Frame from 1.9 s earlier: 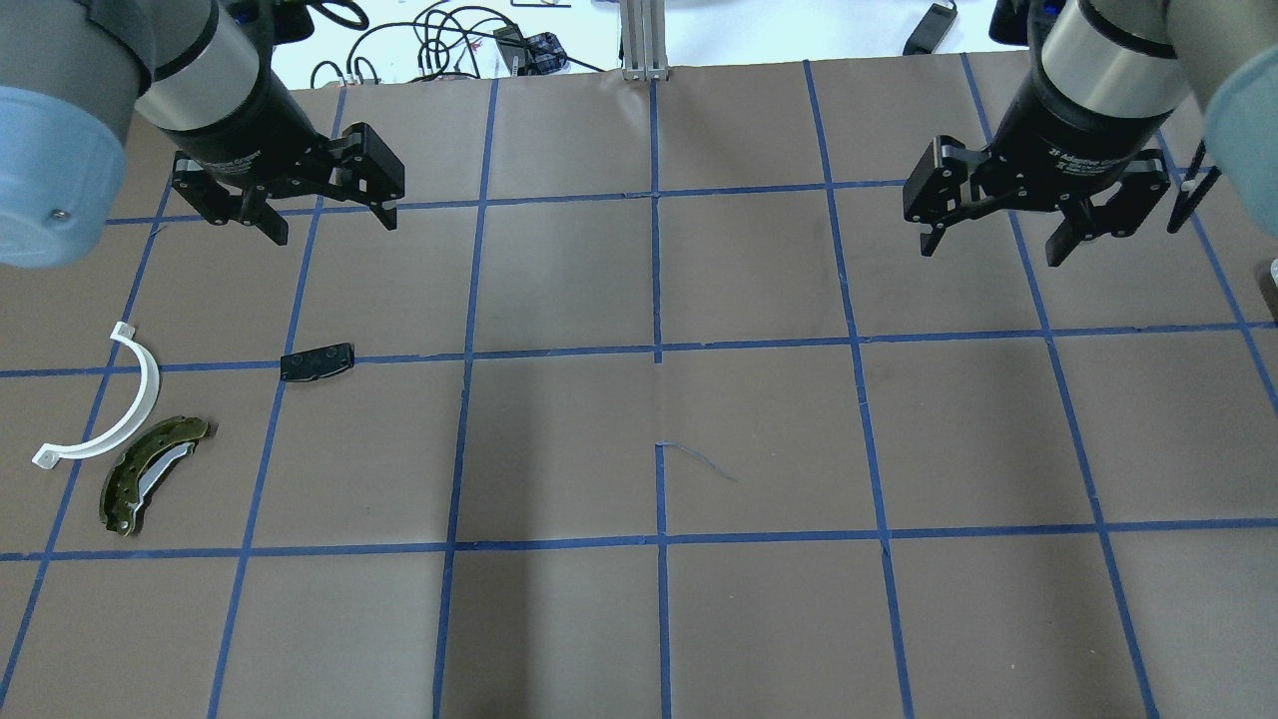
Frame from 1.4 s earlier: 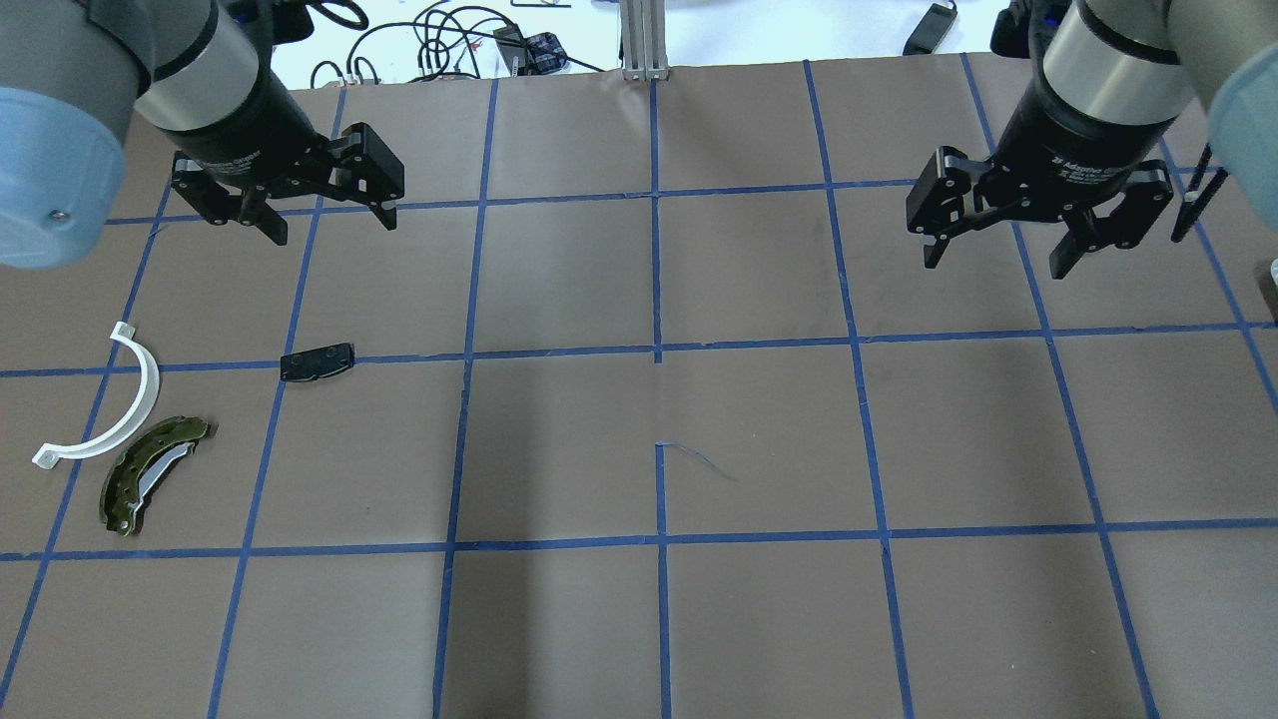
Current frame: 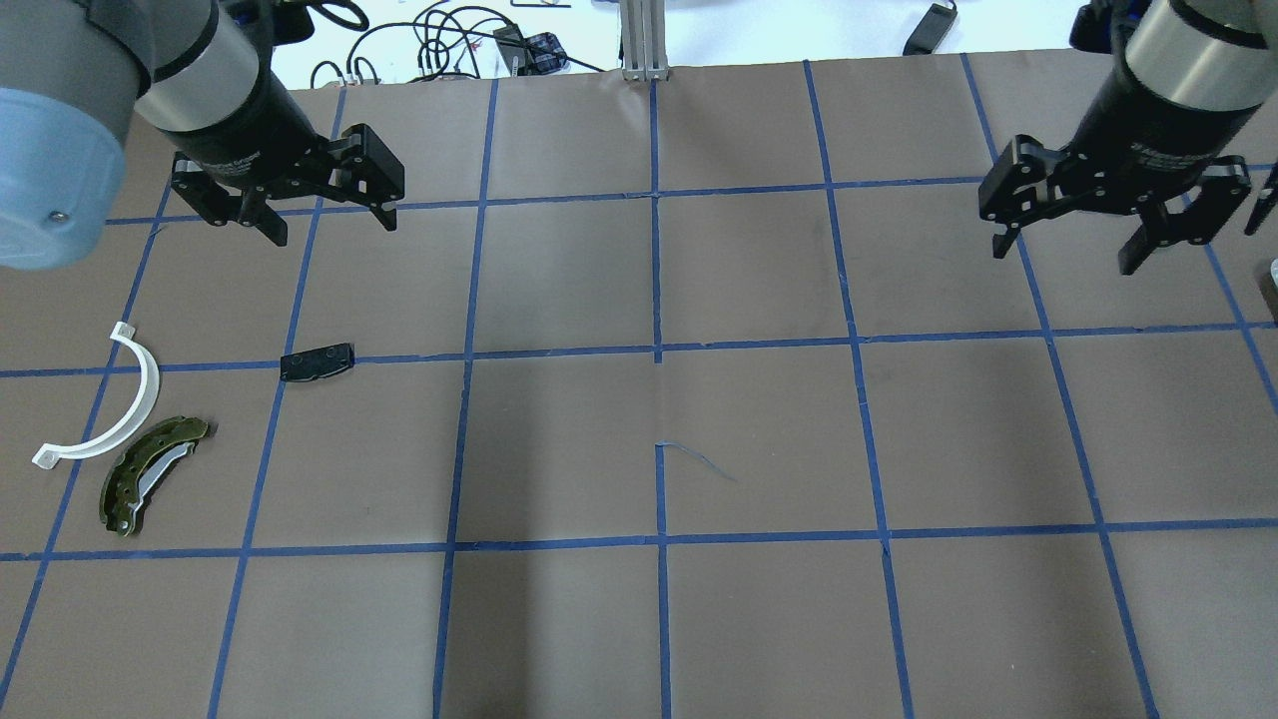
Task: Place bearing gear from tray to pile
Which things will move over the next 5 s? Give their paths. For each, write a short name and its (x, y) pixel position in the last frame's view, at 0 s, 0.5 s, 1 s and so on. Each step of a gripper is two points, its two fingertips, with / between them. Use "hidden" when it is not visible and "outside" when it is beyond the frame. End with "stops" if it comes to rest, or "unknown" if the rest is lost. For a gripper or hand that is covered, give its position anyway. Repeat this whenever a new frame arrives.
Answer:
robot's right gripper: (1000, 251)/(1118, 266) (1146, 238)/(1260, 252) (1271, 243)/outside outside outside outside outside outside outside outside outside

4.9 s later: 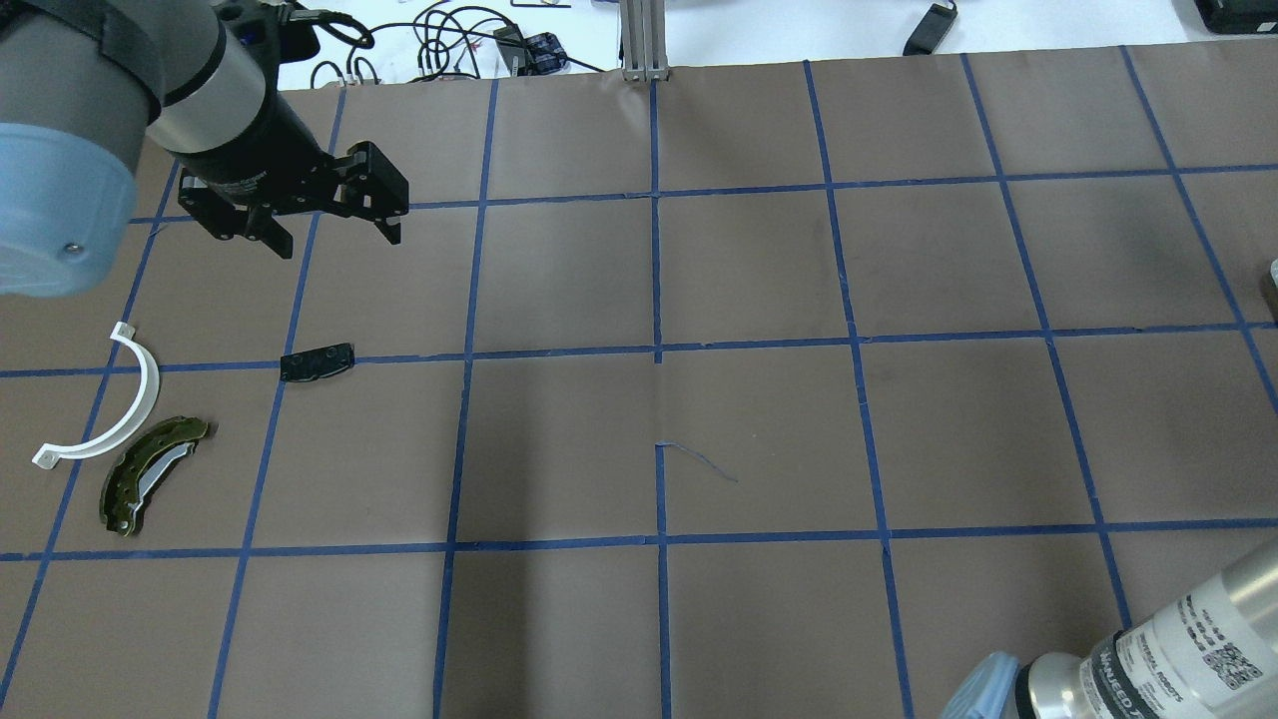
small black bearing gear: hidden hidden (1051, 186) (866, 257) (681, 328) (633, 363) (605, 389) (597, 395) stops
robot's left gripper: (296, 249)/(394, 235) (295, 248)/(393, 234) (295, 247)/(393, 233) (296, 248)/(394, 234) (296, 248)/(394, 234) (296, 249)/(394, 235) (298, 252)/(396, 238) (323, 265)/(415, 252) (422, 317)/(499, 306) (529, 363)/(599, 353) (548, 383)/(616, 376)
robot's right gripper: outside (1205, 189)/(1224, 189) (966, 178)/(984, 180) (777, 248)/(794, 252) (666, 325)/(682, 330) (611, 373)/(626, 377) (587, 364)/(622, 372) (647, 288)/(720, 302) (875, 223)/(956, 227) (1135, 236)/(1218, 230) outside

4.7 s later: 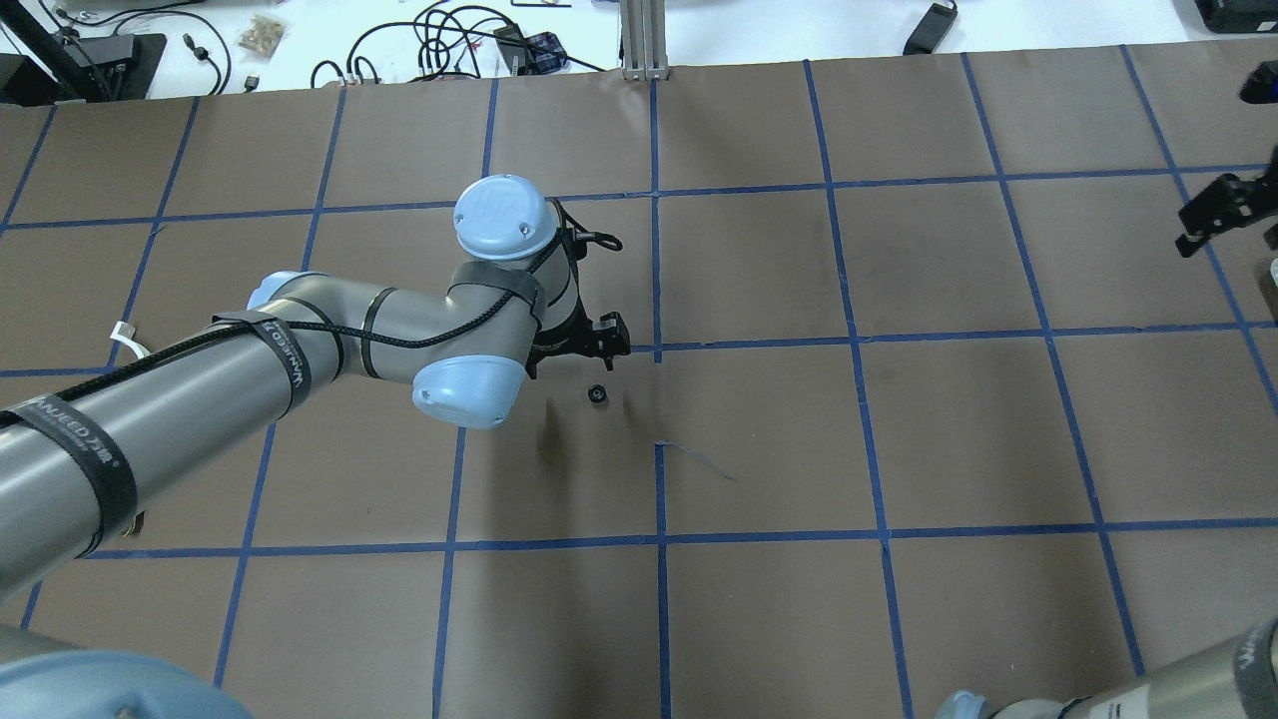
small black bearing gear: (597, 395) (597, 395) (596, 395) (585, 391) (572, 373) (425, 327) (360, 353) (273, 405) (270, 417) stops
robot's left gripper: (538, 372)/(607, 363) (550, 386)/(618, 379) (558, 388)/(615, 384) (577, 383)/(595, 382) (532, 339)/(548, 338) (420, 318)/(434, 317) (323, 351)/(338, 351) (271, 397)/(286, 399) (254, 403)/(294, 406) (255, 369)/(326, 373) (313, 325)/(391, 320)
robot's right gripper: (1202, 251)/outside outside outside outside outside outside outside outside outside outside (1104, 277)/(1117, 280)

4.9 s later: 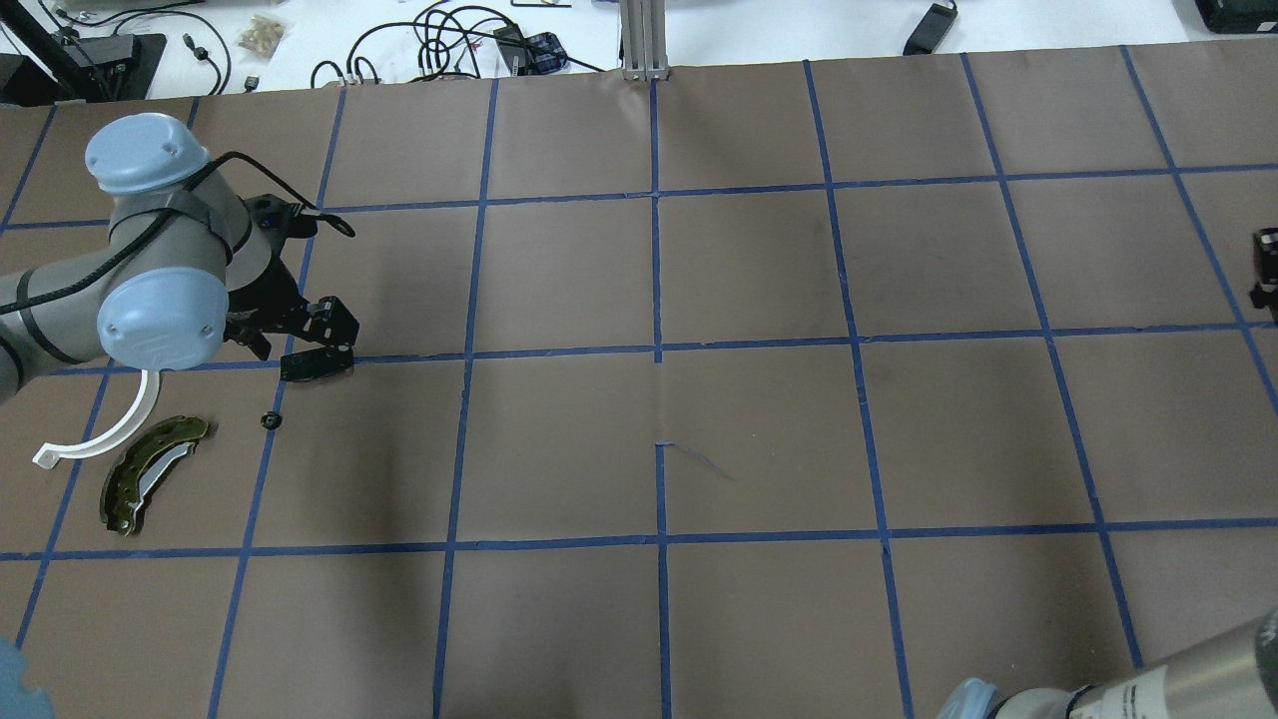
small black bearing gear: hidden hidden hidden (631, 399) (591, 429) (567, 425) (567, 425) (567, 425) (567, 425) (560, 416) (546, 399)
robot's left gripper: (301, 334)/(378, 331) (369, 271)/(459, 263) (342, 259)/(444, 251) (304, 244)/(412, 239) (311, 228)/(417, 222) (316, 235)/(421, 229) (371, 282)/(463, 278) (467, 364)/(542, 359) (523, 408)/(594, 404) (534, 422)/(601, 418) (559, 425)/(580, 425)
robot's right gripper: (1141, 281)/(1154, 283) (897, 303)/(910, 307) (738, 343)/(749, 348) (630, 397)/(640, 403) (586, 436)/(596, 442) (581, 401)/(628, 428) (692, 324)/(757, 353) (829, 283)/(913, 302) (913, 248)/(1021, 259) (923, 235)/(1038, 245) (900, 243)/(1014, 250)

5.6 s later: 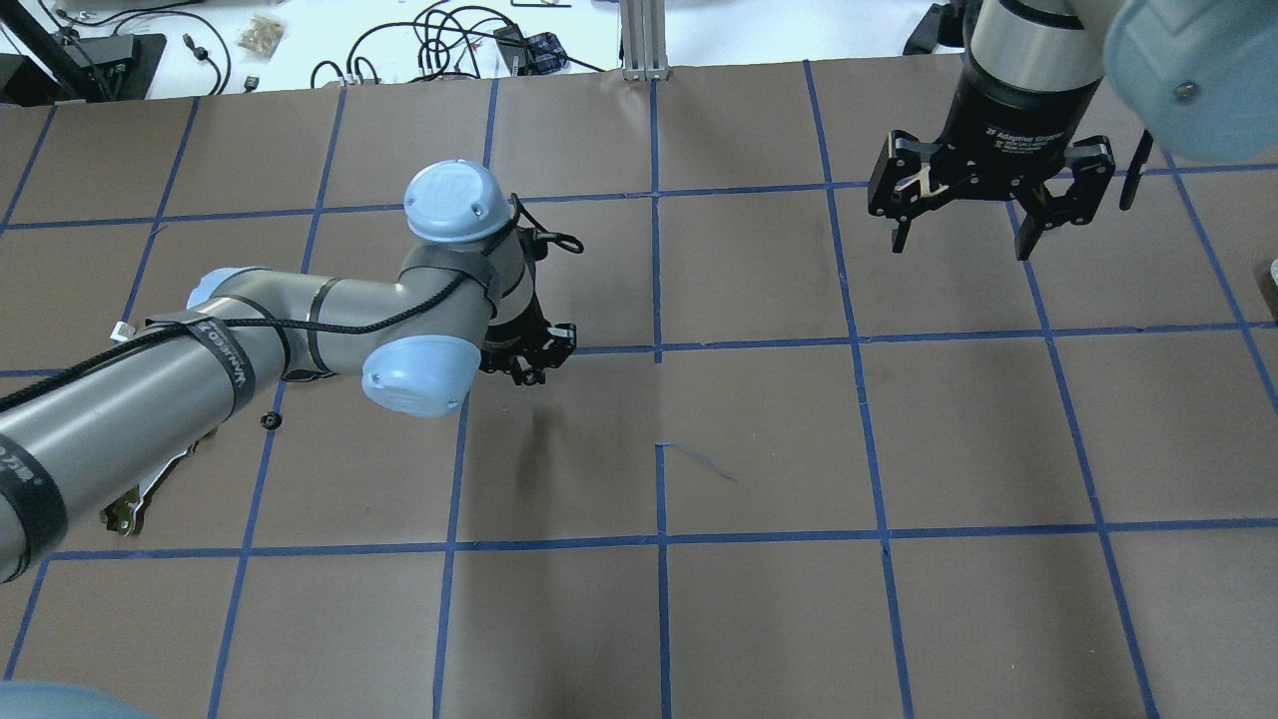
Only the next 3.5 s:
small black bearing gear: (529, 377) (407, 385) (284, 392) (234, 402) (245, 415) stops
robot's left gripper: (520, 378)/(538, 376) (360, 362)/(378, 362) (238, 387)/(255, 388) (225, 405)/(243, 406) (213, 410)/(265, 413) (221, 345)/(294, 349) (294, 253)/(386, 252) (300, 220)/(405, 223)

